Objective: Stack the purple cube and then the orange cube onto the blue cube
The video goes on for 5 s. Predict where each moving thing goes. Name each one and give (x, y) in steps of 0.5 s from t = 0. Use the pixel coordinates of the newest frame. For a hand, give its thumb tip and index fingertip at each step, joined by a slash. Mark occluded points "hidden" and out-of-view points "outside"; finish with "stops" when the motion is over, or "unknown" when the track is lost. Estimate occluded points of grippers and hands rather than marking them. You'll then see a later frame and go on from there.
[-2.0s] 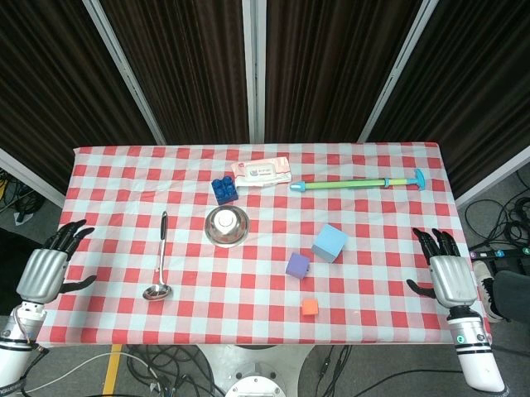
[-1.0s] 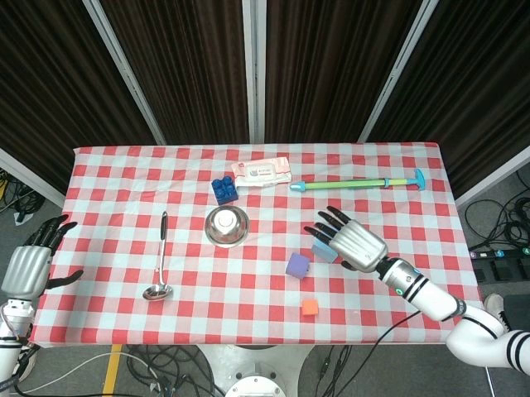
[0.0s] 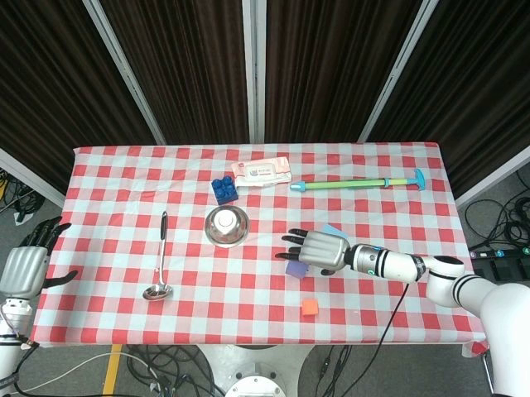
purple cube: (298, 265) (294, 265) (298, 266) (298, 266) (298, 266) (298, 266) (299, 253) (320, 237) (343, 236) stops
left robot hand: (78, 271)/(71, 224) (74, 270)/(66, 223) (72, 270)/(63, 222) (70, 270)/(61, 222) (69, 270)/(60, 223) stops
right robot hand: (320, 272)/(275, 256) (314, 270)/(269, 257) (313, 268)/(267, 255) (311, 270)/(266, 258) (310, 269)/(267, 256) (307, 268)/(266, 254) (309, 256)/(268, 237) (331, 240)/(291, 216) (353, 239)/(313, 214) (353, 240)/(313, 215) (349, 240)/(310, 215)

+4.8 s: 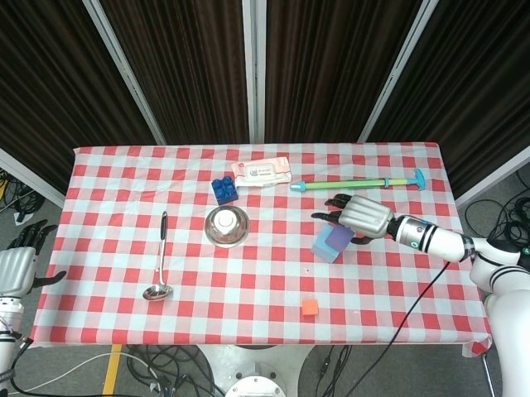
right robot hand: (350, 240)/(311, 215) (347, 239)/(308, 214) (349, 238)/(306, 212) (344, 244)/(296, 220) (332, 269)/(282, 255) (322, 300)/(272, 296) (323, 308)/(275, 305) (320, 311)/(272, 309) (323, 308)/(276, 307) (321, 309)/(275, 308) (318, 310)/(275, 309)

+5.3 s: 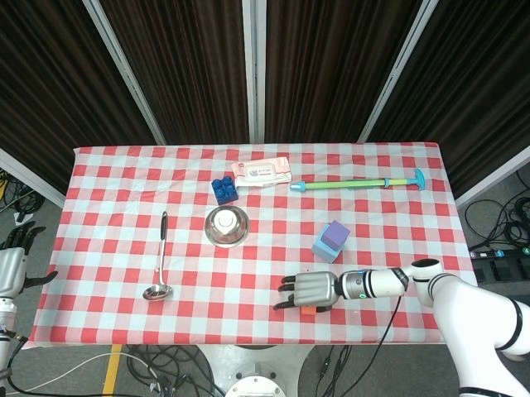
orange cube: (308, 306) (303, 296) (293, 238) (314, 219) (330, 219) (338, 225) (342, 231) stops
left robot hand: (58, 271)/(46, 227) (58, 271)/(46, 227) (65, 274)/(55, 229) stops
right robot hand: (316, 309)/(273, 308) (311, 300)/(267, 294) (300, 245)/(258, 224) (318, 227)/(280, 199) (334, 227)/(297, 196) (342, 232)/(305, 203) (346, 238)/(309, 210) (344, 237)/(308, 209) (343, 237)/(307, 209) (344, 237)/(307, 209) (348, 233)/(308, 202)

